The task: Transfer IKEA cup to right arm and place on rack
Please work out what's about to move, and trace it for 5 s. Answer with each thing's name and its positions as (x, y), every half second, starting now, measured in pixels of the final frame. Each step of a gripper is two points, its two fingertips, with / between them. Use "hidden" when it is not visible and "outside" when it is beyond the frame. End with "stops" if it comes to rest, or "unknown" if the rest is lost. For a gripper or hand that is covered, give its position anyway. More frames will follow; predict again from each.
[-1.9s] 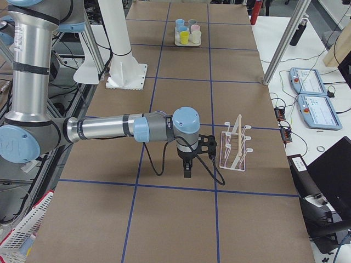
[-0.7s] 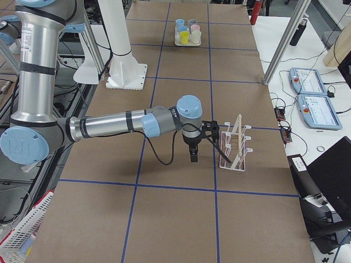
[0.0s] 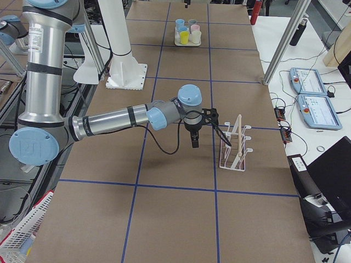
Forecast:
light blue cup: (180, 25) (180, 25) (180, 25) (180, 25) (180, 25) (180, 25) (180, 24) (178, 23) (176, 22) (179, 18) (184, 15)
robot's left gripper: (189, 4)/(186, 7) (187, 9)/(185, 13) (186, 12)/(185, 18) (184, 16)/(182, 21) (183, 16)/(181, 21) (182, 16)/(180, 21) (180, 19)/(179, 21) (179, 21)/(179, 21) (177, 18)/(177, 18) (177, 13)/(177, 13) (186, 12)/(186, 12)
robot's right gripper: (195, 129)/(196, 146) (194, 125)/(195, 140) (194, 124)/(195, 140) (194, 125)/(195, 140) (194, 124)/(195, 140) (194, 124)/(195, 140) (194, 124)/(195, 140) (193, 124)/(195, 140) (194, 122)/(196, 138) (196, 117)/(199, 133) (201, 101)/(208, 115)

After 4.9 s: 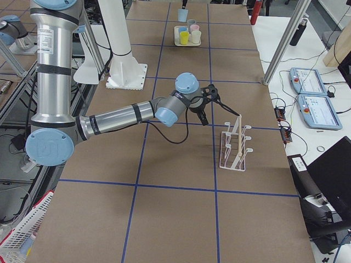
light blue cup: (183, 15) (189, 15) (195, 15) (200, 15) (198, 18) (196, 20) (195, 22) (193, 25) (191, 28) (191, 28) (192, 31)
robot's left gripper: (183, 12)/(183, 12) (193, 11)/(193, 11) (198, 11)/(198, 11) (199, 12)/(199, 12) (200, 13)/(200, 12) (195, 17)/(195, 17) (193, 20)/(194, 20) (191, 23)/(191, 23) (190, 26)/(190, 26) stops
robot's right gripper: (199, 107)/(205, 121) (202, 84)/(212, 96) (203, 66)/(215, 74) (197, 50)/(210, 55) (188, 35)/(201, 40) (185, 32)/(197, 36) (185, 31)/(197, 36) (185, 31)/(197, 35) (185, 31)/(197, 35) (187, 32)/(197, 35) (187, 34)/(196, 36)

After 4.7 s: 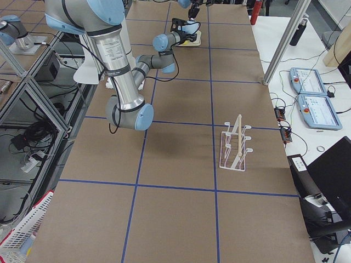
light blue cup: (191, 28) (192, 33) (194, 37) (196, 42) (203, 50) (211, 59) (220, 67) (221, 86) (222, 106) (223, 121) (225, 128)
robot's left gripper: (190, 26)/(190, 26) (189, 25)/(190, 25) (189, 23)/(193, 21) (192, 24)/(196, 22) (200, 29)/(204, 27) (203, 33)/(206, 33) (202, 32)/(204, 36) (200, 31)/(201, 36) stops
robot's right gripper: (187, 32)/(196, 35) (187, 35)/(195, 38) (187, 39)/(196, 41) (191, 48)/(199, 51) (196, 54)/(203, 56) (205, 62)/(213, 63) (213, 74)/(222, 72) (220, 93)/(230, 87) (219, 115)/(231, 108) (221, 131)/(233, 124) (228, 136)/(239, 128)

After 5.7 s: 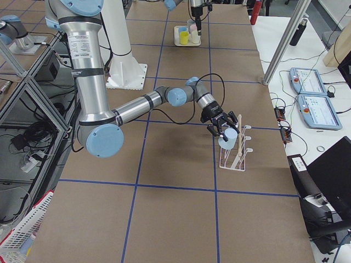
light blue cup: (228, 139) (229, 142) (229, 144) (229, 146) (228, 147) (228, 148) (228, 149) (228, 150) stops
robot's right gripper: (228, 141)/(238, 134) (228, 143)/(238, 136) (230, 148)/(239, 140) (229, 148)/(239, 141) (228, 149)/(238, 142) (228, 151)/(238, 144) (228, 151)/(238, 144) (228, 151)/(237, 144) (228, 153)/(237, 146) (227, 152)/(237, 145) (227, 151)/(238, 143)

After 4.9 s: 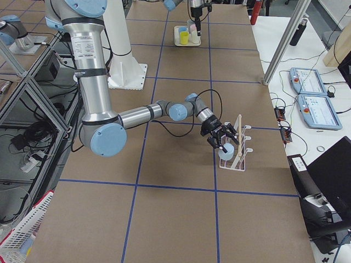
robot's left gripper: (199, 31)/(199, 36) (199, 31)/(199, 36) (199, 31)/(199, 36) (199, 30)/(200, 34) (204, 22)/(203, 27) (201, 14)/(197, 20) (197, 10)/(194, 16) (199, 9)/(195, 14) (196, 15)/(194, 19) stops
robot's right gripper: (227, 152)/(238, 144) (230, 141)/(240, 133) (230, 129)/(242, 119) (225, 119)/(238, 112) (222, 105)/(233, 105) (217, 88)/(226, 94) (214, 76)/(222, 84) (210, 69)/(218, 77) stops

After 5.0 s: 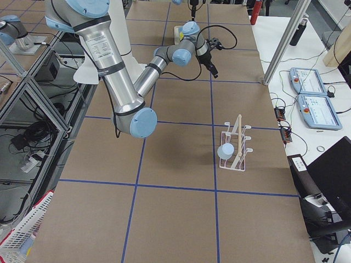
grey cup: (191, 25) (192, 25) (192, 25) (193, 22) (195, 17) (197, 12) (201, 14) (209, 24) (210, 30) (208, 34) (206, 37)
robot's left gripper: (194, 17)/(193, 20) (193, 20)/(192, 22) (193, 22)/(193, 22) (193, 21)/(193, 21) (194, 16)/(194, 17) (196, 7)/(196, 7) (203, 5)/(203, 5) (210, 18)/(210, 18) (207, 27)/(207, 27) (204, 32)/(204, 32) (204, 34)/(204, 34)
robot's right gripper: (209, 69)/(216, 77) (209, 69)/(216, 77) (209, 69)/(216, 77) (209, 69)/(216, 77) (208, 69)/(215, 77) (207, 69)/(215, 77) (207, 69)/(215, 76) (208, 68)/(218, 74) (206, 69)/(216, 74) (203, 70)/(215, 75) (200, 66)/(212, 70)

